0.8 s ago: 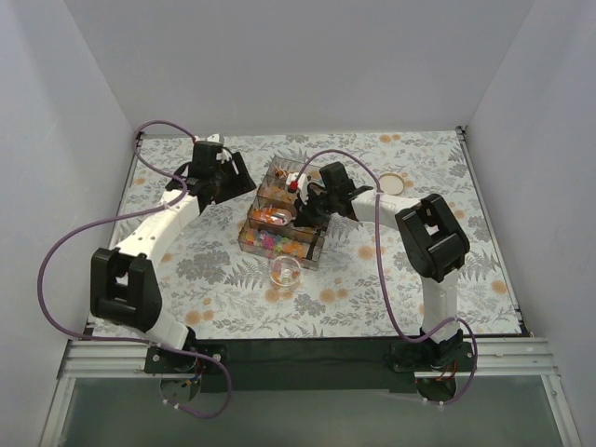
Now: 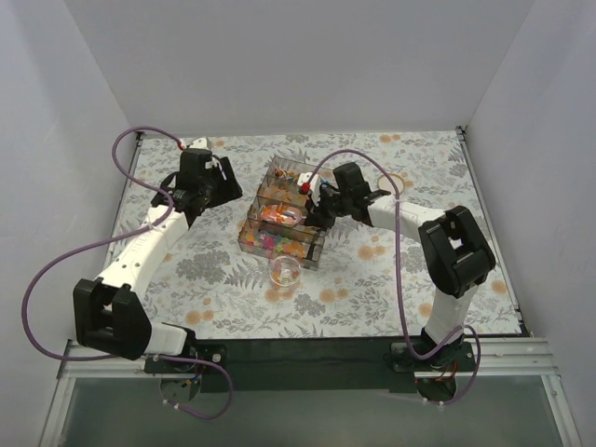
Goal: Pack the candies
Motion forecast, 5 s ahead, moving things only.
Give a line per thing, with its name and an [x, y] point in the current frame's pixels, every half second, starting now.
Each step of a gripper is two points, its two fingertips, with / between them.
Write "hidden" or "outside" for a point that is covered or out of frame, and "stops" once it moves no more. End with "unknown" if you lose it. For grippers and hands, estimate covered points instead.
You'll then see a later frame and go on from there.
candy scoop: [287, 216] [298, 219] [306, 256] [304, 270] [300, 270] [297, 270] [297, 257] [303, 218] [298, 234] [302, 246] [302, 249]
robot's left gripper: [220, 196]/[240, 189] [216, 198]/[237, 192] [216, 204]/[237, 198] [218, 207]/[239, 201] [218, 209]/[238, 203] [218, 209]/[238, 203] [221, 210]/[241, 204] [231, 219]/[249, 214] [236, 232]/[249, 228] [242, 235]/[252, 232] [246, 235]/[251, 233]
robot's right gripper: [304, 222]/[304, 221] [316, 226]/[317, 225] [326, 260]/[326, 258] [330, 273]/[330, 272] [328, 268]/[328, 267] [329, 260]/[329, 259] [335, 249]/[335, 247] [335, 215]/[335, 214] [322, 229]/[322, 227] [339, 243]/[339, 241] [330, 244]/[330, 243]

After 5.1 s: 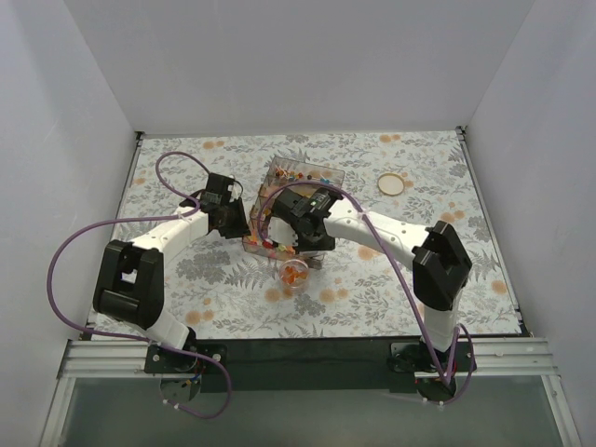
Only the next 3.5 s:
candy scoop: [302, 250] [295, 246] [288, 244] [283, 242] [282, 241] [284, 240] [294, 243] [304, 245]
robot's left gripper: [246, 235]/[251, 233] [247, 235]/[251, 233] [247, 235]/[252, 234] [248, 235]/[253, 234] [247, 231]/[251, 230] [245, 212]/[255, 208] [232, 197]/[254, 189] [227, 198]/[251, 190]
robot's right gripper: [329, 245]/[329, 243] [306, 242]/[306, 240] [299, 251]/[300, 249] [297, 252]/[297, 251] [301, 249]/[301, 247] [303, 246]/[303, 245] [307, 244]/[307, 243] [317, 245]/[318, 243]

